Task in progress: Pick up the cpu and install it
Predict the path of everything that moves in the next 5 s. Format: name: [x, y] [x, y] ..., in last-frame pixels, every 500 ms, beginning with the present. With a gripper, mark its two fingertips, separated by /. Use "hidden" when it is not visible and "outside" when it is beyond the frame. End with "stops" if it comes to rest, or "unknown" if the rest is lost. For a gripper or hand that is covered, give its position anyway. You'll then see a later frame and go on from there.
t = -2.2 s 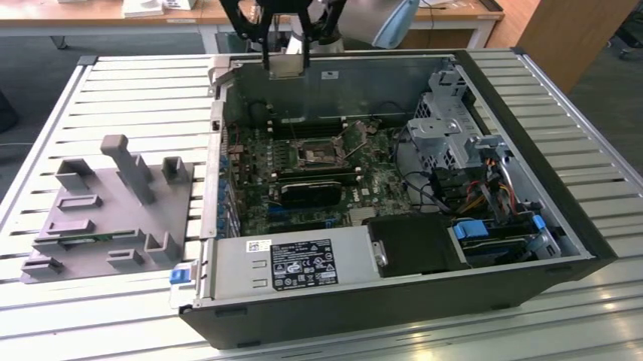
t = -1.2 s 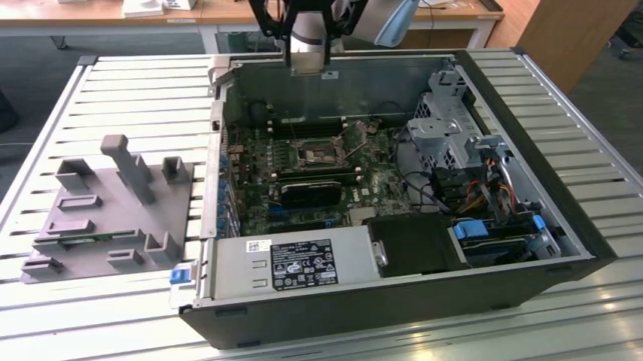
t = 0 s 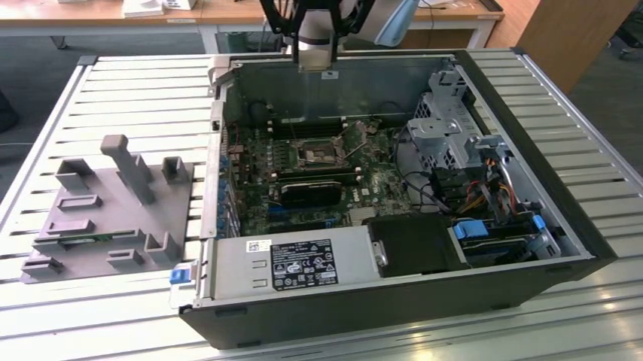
silver CPU chip: [314, 60] [322, 60] [328, 60] stops
gripper: [329, 72]/[298, 73] [336, 71]/[305, 72] [343, 71]/[312, 72] [345, 71]/[315, 72] [345, 71]/[315, 72] [346, 72]/[316, 71] stops

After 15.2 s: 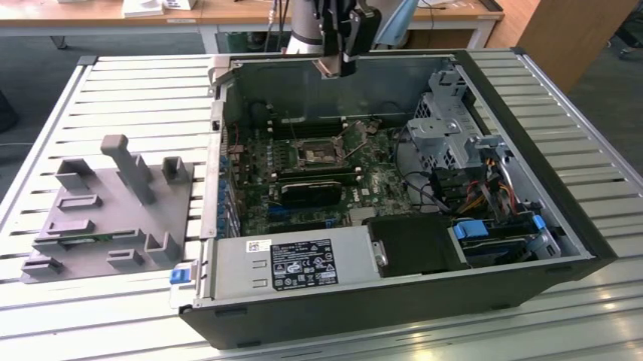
silver CPU chip: [333, 64] [333, 66] [334, 67] [334, 71] [333, 76] [332, 81] [332, 85] [331, 88] [331, 90] [329, 95] [328, 99]
gripper: [345, 86]/[331, 69] [344, 88]/[333, 70] [343, 90]/[334, 72] [341, 94]/[334, 76] [339, 99]/[333, 80] [339, 103]/[332, 85] [338, 107]/[332, 89] [337, 109]/[331, 91] [335, 112]/[330, 94] [335, 116]/[329, 99] [335, 120]/[329, 102]

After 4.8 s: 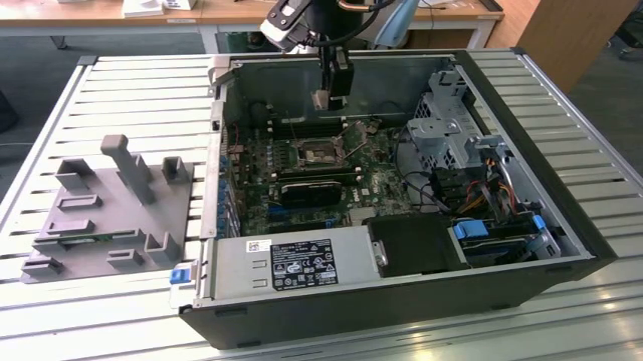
silver CPU chip: [329, 98] [328, 101] [328, 103] [328, 106] [328, 110] [328, 112] [327, 116] [327, 119] [326, 122] [325, 124] [324, 127]
gripper: [335, 119]/[329, 101] [334, 122]/[329, 104] [334, 123]/[329, 105] [334, 127]/[329, 109] [333, 130]/[328, 112] [333, 132]/[328, 115] [332, 136]/[328, 119] [332, 140]/[327, 122] [331, 142]/[326, 125] stops

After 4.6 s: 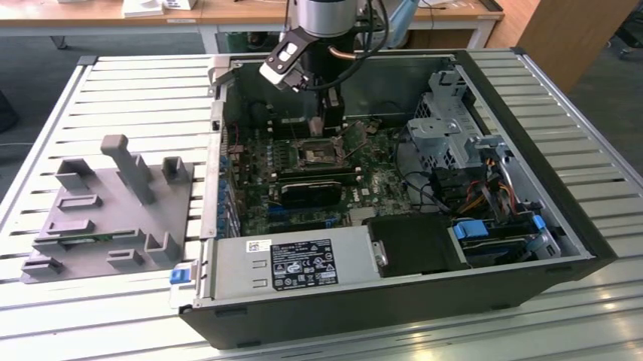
silver CPU chip: [325, 124] [324, 127] [323, 129] [323, 131] [323, 133] [323, 136] [322, 138] [321, 140] stops
gripper: [330, 145]/[325, 127] [329, 147]/[324, 129] [328, 149]/[324, 132] [328, 151]/[324, 134] [328, 153]/[324, 136] [328, 155]/[323, 138] [326, 157]/[322, 139] [326, 159]/[322, 142] stops

